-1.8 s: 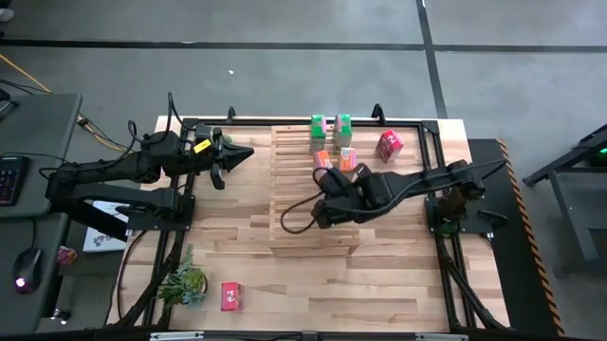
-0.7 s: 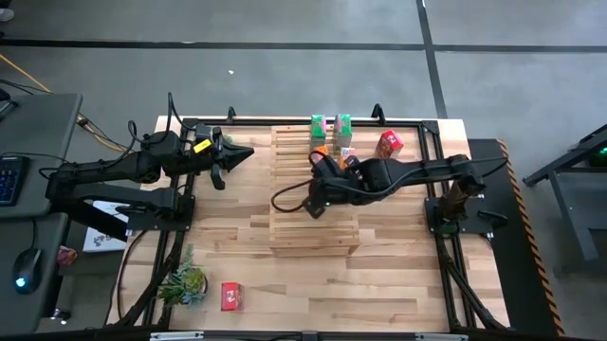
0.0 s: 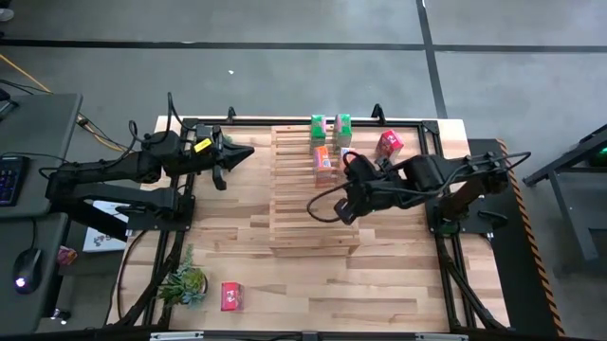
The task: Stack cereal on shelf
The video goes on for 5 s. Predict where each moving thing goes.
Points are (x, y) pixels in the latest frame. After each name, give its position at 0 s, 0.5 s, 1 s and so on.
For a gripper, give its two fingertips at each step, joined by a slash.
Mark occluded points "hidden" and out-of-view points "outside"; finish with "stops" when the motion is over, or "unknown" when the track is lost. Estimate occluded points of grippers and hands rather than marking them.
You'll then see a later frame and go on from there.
red cereal box: (389, 147) (389, 147) (389, 147) (389, 147) (389, 147) (389, 147) (389, 147) (391, 141) (388, 153) (374, 189) (360, 201)
robot's left gripper: (254, 149)/(254, 149) (254, 153)/(254, 153) (257, 153)/(257, 153) (257, 144)/(257, 145) (255, 138)/(256, 140) (256, 140)/(256, 142) (255, 145)/(255, 145) (254, 139)/(254, 139) (252, 133)/(252, 133) (255, 139)/(255, 139) (256, 140)/(256, 140)
robot's right gripper: (344, 186)/(344, 186) (345, 167)/(346, 165) (380, 137)/(395, 132) (387, 141)/(399, 138) (387, 140)/(400, 135) (383, 142)/(396, 138) (383, 146)/(396, 140) (390, 145)/(396, 142) (394, 143)/(400, 139) (372, 207)/(376, 203) (364, 204)/(371, 201)

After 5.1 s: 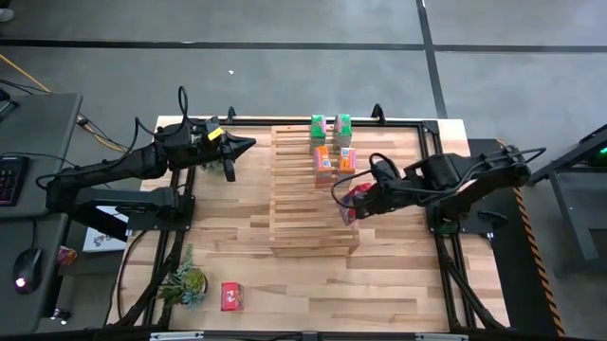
red cereal box: (357, 204) (351, 203) (349, 201) (347, 202) (345, 203) stops
robot's left gripper: (256, 140)/(256, 140) (256, 140)/(256, 140) (255, 139)/(255, 139) (255, 139)/(255, 139) (255, 139)/(255, 139) (255, 138)/(255, 138) (255, 138)/(255, 138) (255, 138)/(255, 138) (255, 138)/(255, 138) (254, 138)/(254, 138) (246, 147)/(246, 155)
robot's right gripper: (362, 203)/(369, 201) (356, 202)/(364, 200) (354, 201)/(363, 198) (349, 198)/(361, 193) (346, 191)/(358, 186) (370, 192)/(372, 190) (361, 206)/(361, 206) (354, 210)/(354, 210) (353, 215)/(353, 215) (359, 221)/(359, 221) (387, 178)/(387, 178)

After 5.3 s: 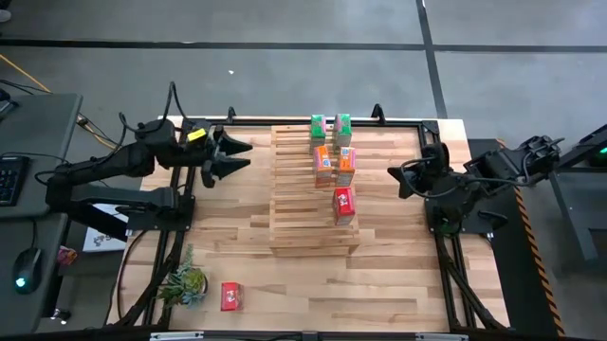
red cereal box: (231, 296) (231, 296) (231, 296) (231, 296) (231, 296) (232, 296) (239, 275) (261, 233) (291, 210) (306, 204) (310, 210)
robot's left gripper: (252, 147)/(251, 161) (246, 170)/(245, 182) (212, 237)/(228, 245) (215, 283)/(235, 285) (218, 292)/(238, 294) (218, 296)/(237, 298) (217, 294)/(225, 296) (269, 210)/(272, 212) (283, 184)/(286, 192) (305, 203)/(301, 213) (311, 204)/(305, 213)

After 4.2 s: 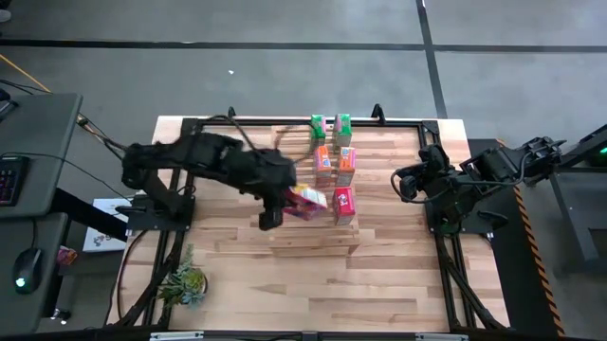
red cereal box: (303, 201) (308, 207) (312, 213) (313, 212) (311, 208) (313, 209) (312, 209) (314, 208) (317, 205) stops
robot's left gripper: (295, 192)/(295, 202) (310, 207)/(304, 217) (309, 206)/(302, 214) (311, 207)/(303, 215) (315, 201)/(304, 213) (317, 193)/(307, 207) (286, 187)/(286, 199) (300, 222)/(300, 222) (306, 210)/(306, 210) (307, 203)/(307, 203) (308, 199)/(308, 199)
robot's right gripper: (396, 172)/(396, 172) (396, 172)/(396, 172) (396, 172)/(396, 172) (396, 171)/(396, 171) (396, 171)/(396, 171) (397, 171)/(397, 171) (395, 171)/(395, 171) (394, 174)/(394, 174) (394, 174)/(394, 174) (389, 181)/(389, 181) (371, 203)/(371, 203)

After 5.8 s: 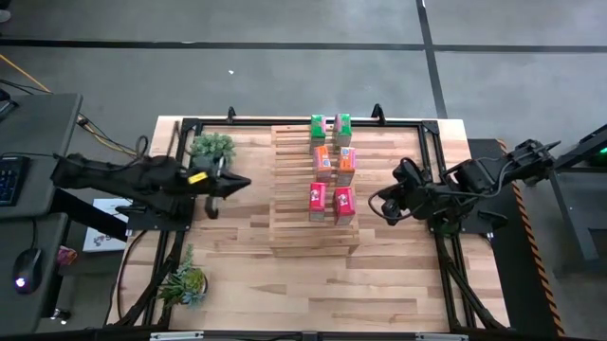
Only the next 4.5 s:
robot's left gripper: (253, 182)/(253, 182) (235, 193)/(235, 193) stops
robot's right gripper: (378, 194)/(378, 194) (378, 200)/(378, 200) (388, 210)/(388, 210) (391, 205)/(391, 205) (387, 197)/(387, 197) (382, 201)/(382, 201) stops

